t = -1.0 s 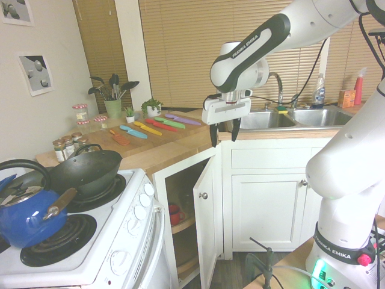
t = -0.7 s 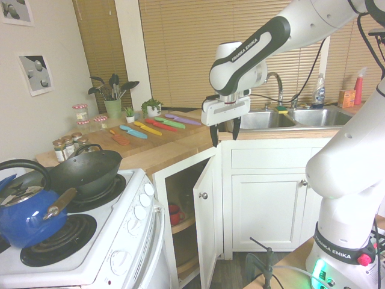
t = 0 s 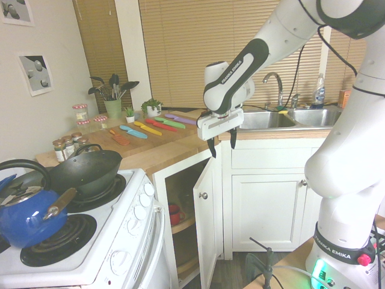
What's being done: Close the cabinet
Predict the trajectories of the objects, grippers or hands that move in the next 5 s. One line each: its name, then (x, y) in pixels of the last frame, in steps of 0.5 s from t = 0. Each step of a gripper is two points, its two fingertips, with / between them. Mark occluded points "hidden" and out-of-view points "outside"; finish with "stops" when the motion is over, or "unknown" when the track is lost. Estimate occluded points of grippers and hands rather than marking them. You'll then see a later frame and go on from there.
white cabinet door: (206, 223) (206, 223) (206, 223) (206, 223) (206, 223) (206, 223) (206, 223) (206, 223) (202, 221) (198, 219) (195, 217)
robot gripper: (215, 157)/(233, 148) (214, 167)/(232, 159) (212, 179)/(229, 170) (209, 185)/(225, 177) (209, 184)/(223, 176) (210, 184)/(221, 177) (211, 183)/(217, 179) (209, 180)/(212, 178) (200, 178)/(203, 176) (191, 176)/(194, 174) (184, 174)/(186, 173)

